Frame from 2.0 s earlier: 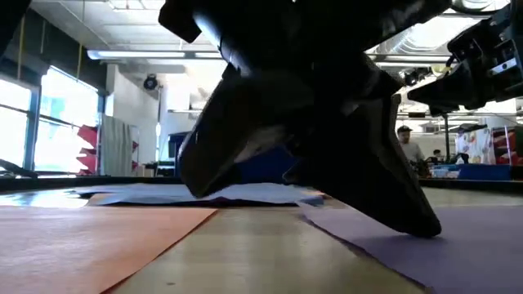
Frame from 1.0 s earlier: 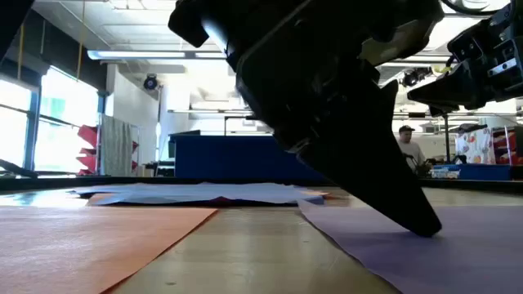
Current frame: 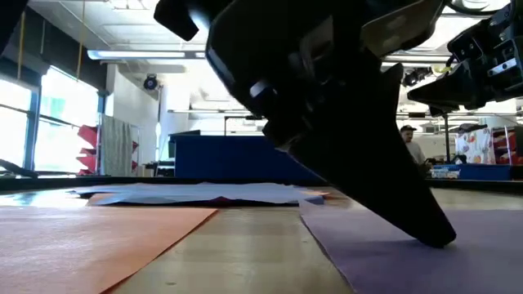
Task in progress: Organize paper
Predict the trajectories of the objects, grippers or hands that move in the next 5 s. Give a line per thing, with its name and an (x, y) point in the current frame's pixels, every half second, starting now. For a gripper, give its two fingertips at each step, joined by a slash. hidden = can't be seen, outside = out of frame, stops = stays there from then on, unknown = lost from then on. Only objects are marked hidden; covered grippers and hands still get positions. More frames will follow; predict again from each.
purple paper sheet: (425, 247) (420, 248) (415, 248) stops
blue paper sheet: (214, 193) (214, 193) (214, 193) (214, 193) (214, 193) (214, 193) (214, 193) (214, 193) (218, 190) (226, 184) (227, 184)
left gripper: (438, 244)/(450, 239) (340, 210)/(355, 204) (241, 177)/(261, 169) (164, 156)/(186, 145) (160, 161)/(183, 149) (159, 160)/(182, 149) (157, 156)/(170, 149) (152, 161)/(159, 158) (147, 176)/(154, 174) (147, 187)/(154, 185) (147, 193)/(154, 192)
right gripper: (408, 94)/(409, 98) (408, 94)/(409, 98) (408, 94)/(409, 98) (408, 94)/(409, 98) (405, 77)/(404, 86) (390, 58)/(390, 64) (363, 78)/(364, 83) (326, 114)/(338, 127) (293, 142)/(317, 169) (282, 150)/(301, 176) (274, 163)/(284, 180)

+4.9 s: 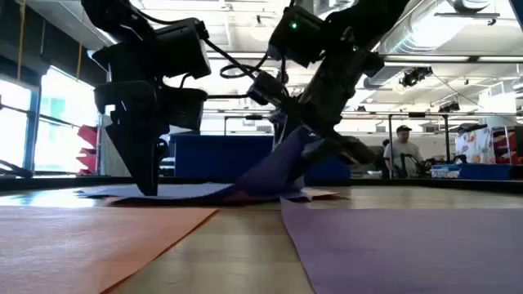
blue paper sheet: (233, 180) (278, 146) (342, 121) (392, 161) (416, 189) (411, 191) (401, 192) (389, 192) (378, 192) (387, 192) (394, 192)
blue paper sheet: (194, 191) (201, 191) (203, 190) (203, 190) (203, 190) (195, 190) (171, 190) (151, 189) stops
orange paper sheet: (214, 197) (212, 197) (212, 197) (212, 197) (212, 197) (200, 196) (164, 194) (139, 193) stops
left gripper: (147, 195)/(154, 194) (170, 137)/(176, 130) (184, 101)/(190, 90) (191, 102)/(198, 91) (200, 116)/(210, 107) (195, 154)/(207, 149) (168, 191)/(179, 191) (148, 190)/(156, 190) (148, 190)/(156, 190) (154, 185)/(162, 185) (162, 161)/(171, 160)
right gripper: (274, 155)/(288, 181) (329, 116)/(335, 118) (382, 78)/(388, 77) (449, 139)/(455, 138) (494, 187)/(501, 187) (494, 196)/(501, 196) (483, 197)/(490, 196) (468, 196)/(475, 195) (459, 195)/(466, 194) (472, 195)/(480, 195) (463, 182)/(494, 180)

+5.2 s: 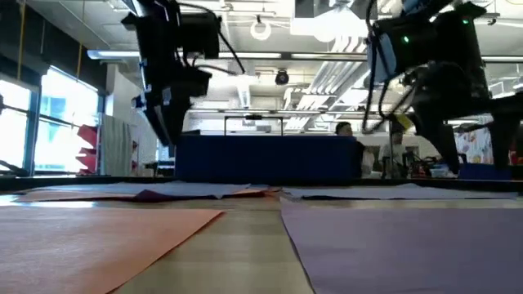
blue paper sheet: (154, 189) (154, 189) (154, 189) (154, 189) (154, 189) (146, 189) (137, 190) (149, 185) (147, 181) (205, 131) (269, 123)
left gripper: (166, 146)/(175, 145) (105, 160)/(115, 156) (96, 180)/(103, 179) (100, 192)/(107, 191) (101, 180)/(108, 178) (79, 185)/(86, 184) (51, 196)/(60, 196) (51, 196)/(60, 196) (51, 196)/(60, 196) (105, 113)/(111, 111) (145, 79)/(151, 76)
right gripper: (456, 173)/(501, 171) (308, 113)/(324, 126) (247, 145)/(266, 154) (234, 161)/(257, 167) (236, 170)/(255, 177) (232, 179)/(252, 183) (226, 187)/(248, 189) (220, 166)/(237, 180) (199, 161)/(214, 176) (258, 107)/(266, 110) (320, 98)/(325, 97)

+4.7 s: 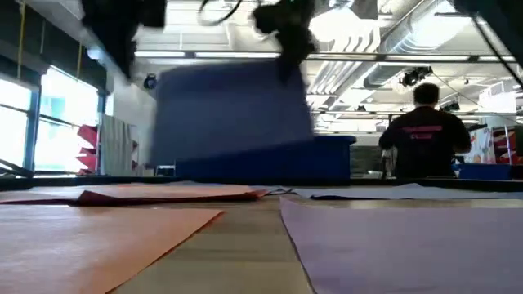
blue paper sheet: (229, 111) (296, 131) (364, 151) (378, 154) (369, 150) (371, 152) (366, 152) (372, 157) (378, 164) (379, 166) (387, 168)
left gripper: (127, 80)/(132, 77) (158, 78)/(164, 75) (189, 77)/(196, 73) (202, 76)/(208, 73) stops
right gripper: (282, 85)/(287, 83) (345, 107)/(350, 105) (409, 128)/(414, 128) (419, 133)/(425, 132) (408, 130)/(413, 129) (412, 134)/(417, 137) (408, 136)/(414, 140) (414, 141)/(419, 141) (422, 152)/(427, 151) (424, 153)/(434, 156) (421, 146)/(446, 160)

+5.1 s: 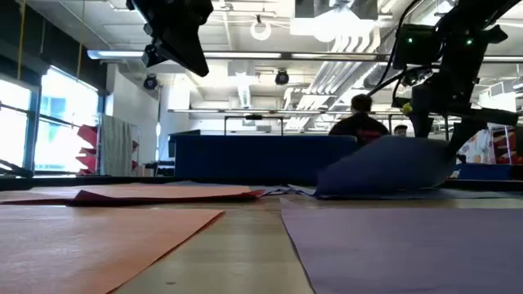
blue paper sheet: (388, 168) (388, 172) (387, 187) (387, 191) stops
orange paper sheet: (135, 193) (135, 193) (135, 193) (134, 192) (123, 190) (106, 188) stops
left gripper: (203, 76)/(208, 73) (203, 76)/(208, 73) (203, 77)/(209, 73) (207, 130)/(214, 127) (201, 184)/(208, 182) (228, 157)/(235, 154) (275, 169)/(282, 166) (278, 192)/(284, 190) (275, 194)/(281, 192) (275, 194)/(281, 192) (272, 190)/(279, 188)
right gripper: (421, 145)/(448, 161) (425, 147)/(454, 159) (443, 138)/(472, 148) (433, 143)/(452, 147) (402, 170)/(410, 169) (415, 177)/(425, 174) (443, 181)/(455, 178) (466, 186)/(475, 185) (481, 186)/(488, 186) (491, 190)/(497, 188) (499, 192)/(505, 190)

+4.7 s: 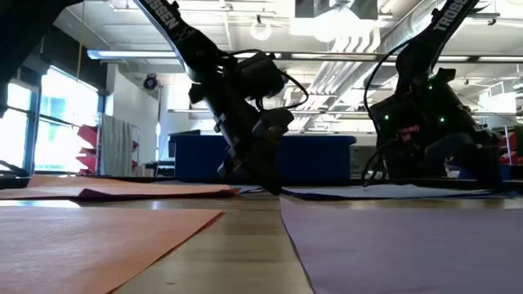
left gripper: (275, 194)/(281, 192) (270, 187)/(277, 185) (266, 180)/(274, 178) (264, 174)/(271, 172) (266, 172)/(273, 169) (276, 168)/(282, 165) stops
right gripper: (494, 191)/(501, 189) (502, 192)/(509, 191) (510, 193)/(516, 192) (517, 192)/(521, 190) (521, 177)/(521, 176) (515, 176)/(521, 175) (495, 171)/(502, 170) (460, 181)/(467, 180) (439, 191)/(448, 190) (433, 192)/(446, 193) (427, 194)/(444, 196)

